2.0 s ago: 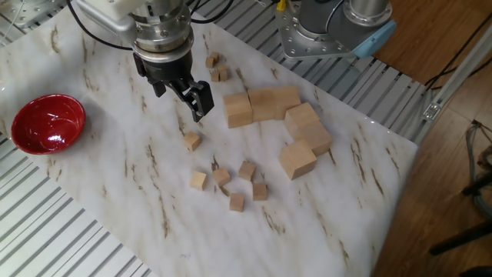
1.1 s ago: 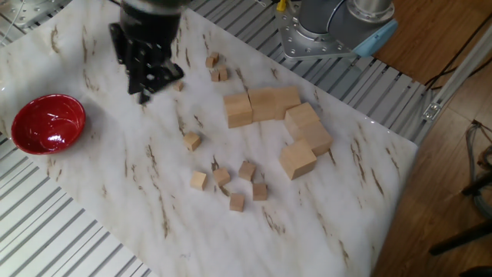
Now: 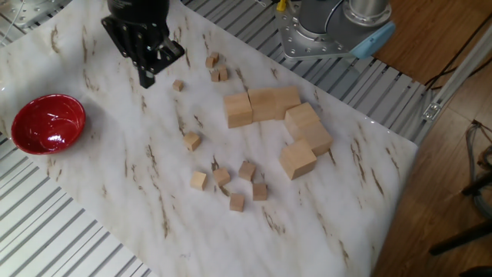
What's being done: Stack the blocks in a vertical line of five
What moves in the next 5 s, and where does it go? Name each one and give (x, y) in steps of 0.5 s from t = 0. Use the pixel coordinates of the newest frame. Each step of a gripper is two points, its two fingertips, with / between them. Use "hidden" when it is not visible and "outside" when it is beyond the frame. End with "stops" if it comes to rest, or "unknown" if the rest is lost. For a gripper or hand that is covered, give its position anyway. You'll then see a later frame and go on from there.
gripper: (149, 82)/(148, 82) (158, 89)/(157, 88) (162, 96)/(162, 96) (156, 105)/(155, 105) (156, 103)/(155, 102) (155, 99)/(154, 98) (160, 96)/(160, 96) (152, 96)/(152, 96) (163, 96)/(162, 95) (160, 102)/(159, 102) (156, 117)/(156, 117)

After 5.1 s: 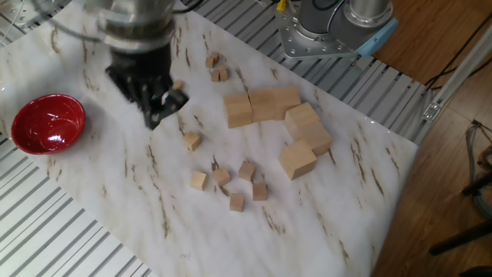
gripper: (154, 121)/(154, 121) (145, 143)/(145, 142) (171, 136)/(171, 136) (181, 138)/(180, 137) (184, 142)/(183, 141) (183, 136)/(182, 136) (181, 130)/(180, 129) (188, 125)/(188, 125) (187, 134)/(186, 133) (184, 144)/(184, 144) (201, 133)/(182, 132)

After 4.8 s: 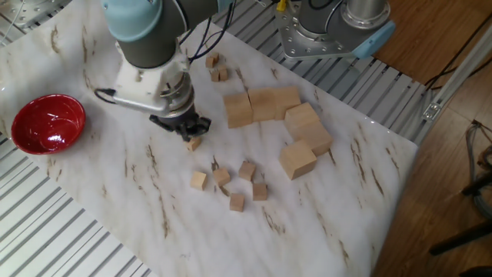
gripper: (192, 140)/(184, 138) (197, 129)/(175, 131) (193, 126)/(166, 131) (180, 122)/(154, 129) (189, 128)/(167, 136) (189, 136)/(169, 146) (184, 140)/(166, 150) (191, 142)/(173, 152) (194, 138)/(172, 150) (198, 137)/(176, 150) (202, 135)/(178, 148)

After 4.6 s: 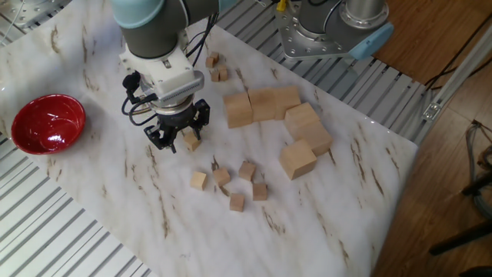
light wooden cube: (192, 141) (192, 141) (192, 141) (192, 141) (192, 141) (190, 143) (189, 144) (178, 145) (168, 147) (167, 153) (159, 155)
gripper: (198, 137)/(176, 150) (202, 135)/(178, 148) (204, 130)/(181, 142) (204, 126)/(182, 138) (201, 134)/(180, 145) (196, 143)/(183, 150) (193, 148)/(182, 152) (185, 146)/(174, 150) (174, 149)/(165, 152) (174, 156)/(165, 158) (168, 159)/(161, 159)

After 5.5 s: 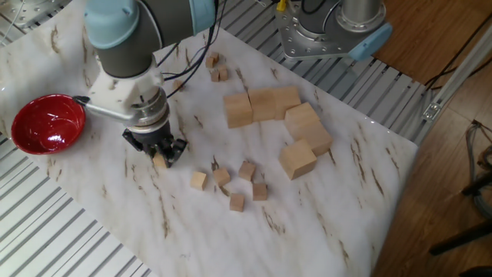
light wooden cube: (161, 159) (162, 160) (159, 163) (158, 165) (161, 164) (163, 162) (164, 161) (165, 160) (166, 160) (173, 162) (173, 163)
gripper: (167, 164)/(162, 163) (167, 164)/(164, 162) (165, 166)/(163, 164) (164, 171)/(158, 166) (171, 171)/(160, 163) (171, 169)/(160, 161) (174, 167)/(160, 158) (174, 166)/(159, 156) (175, 164)/(158, 155) (184, 167)/(168, 158) (185, 168)/(169, 159)

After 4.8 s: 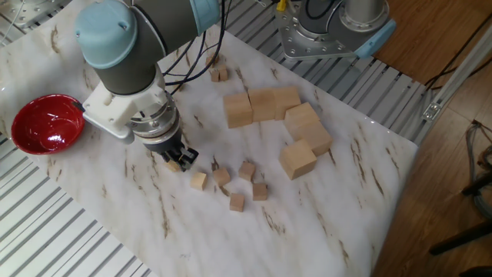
light wooden cube: (176, 163) (169, 162) stops
gripper: (186, 168)/(170, 158) (184, 167)/(168, 158) (187, 170)/(171, 160) (195, 173)/(179, 162) (208, 174)/(190, 162) (216, 174)/(198, 163) (215, 177)/(198, 166) (214, 174)/(196, 163) (211, 170)/(193, 159) stops

